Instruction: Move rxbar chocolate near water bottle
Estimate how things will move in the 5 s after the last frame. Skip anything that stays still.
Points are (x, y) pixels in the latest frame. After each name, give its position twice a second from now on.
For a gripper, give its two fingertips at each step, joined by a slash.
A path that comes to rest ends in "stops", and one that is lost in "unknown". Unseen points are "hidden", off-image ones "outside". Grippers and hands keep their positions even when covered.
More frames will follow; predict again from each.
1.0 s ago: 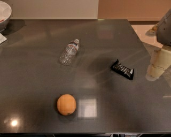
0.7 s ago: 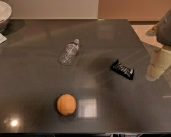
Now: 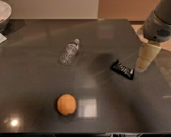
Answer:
black chocolate rxbar: (123, 70) (123, 70) (123, 70) (123, 70) (123, 70) (123, 70) (123, 71) (123, 72) (120, 70) (112, 64) (104, 59)
robot gripper: (140, 70)/(138, 33) (134, 72)/(135, 38) (129, 75)/(132, 44) (125, 79)/(130, 51) (123, 83)/(128, 57) (122, 83)/(126, 62) (122, 80)/(125, 66) (122, 76)/(123, 69) (119, 74)/(121, 66) (112, 68)/(113, 61) (104, 62)/(105, 55)

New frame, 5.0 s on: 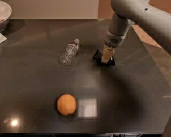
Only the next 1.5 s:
black chocolate rxbar: (104, 59) (97, 55) (92, 52) (89, 53)
robot gripper: (104, 62)/(105, 55) (98, 58)/(99, 52) (92, 56)/(93, 49) (90, 56)/(91, 49)

